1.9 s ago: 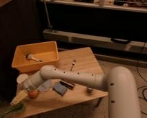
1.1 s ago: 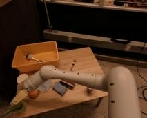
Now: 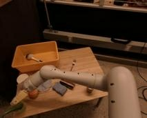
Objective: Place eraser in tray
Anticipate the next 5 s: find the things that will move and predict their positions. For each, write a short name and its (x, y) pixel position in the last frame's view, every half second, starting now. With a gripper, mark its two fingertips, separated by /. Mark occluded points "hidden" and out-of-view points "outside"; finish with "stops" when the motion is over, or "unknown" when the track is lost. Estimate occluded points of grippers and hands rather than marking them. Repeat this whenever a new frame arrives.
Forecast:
robot's right gripper: (12, 102)/(17, 86) (15, 100)/(21, 84) (37, 91)/(44, 75) (57, 87)/(66, 72) (64, 87)/(74, 72) (65, 86)/(75, 70) (77, 71)/(89, 57) (87, 58)/(99, 47) (77, 61)/(87, 50) (69, 67)/(77, 57) (67, 71)/(75, 61)

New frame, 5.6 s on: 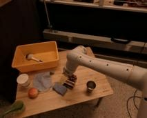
robot's right gripper: (61, 83)/(68, 71) (63, 85)/(70, 74) (64, 85)/(71, 74) (64, 87)/(71, 76) (67, 90)/(74, 79) (68, 92)/(75, 82) (68, 90)/(74, 80) (69, 90)/(75, 79) (69, 90)/(75, 79) (69, 90)/(75, 79) (68, 88)/(73, 81)

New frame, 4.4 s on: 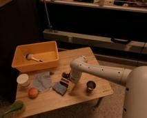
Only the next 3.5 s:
black striped eraser: (67, 84) (67, 83) (66, 82) (63, 77) (57, 62) (51, 48) (49, 50) (47, 53)
robot's right gripper: (69, 90)/(75, 79) (68, 89)/(74, 80) (68, 85)/(70, 82) (68, 79)/(68, 79) (66, 67)/(66, 66) (57, 49)/(57, 48) (51, 47)/(52, 47) (50, 57)/(53, 52)

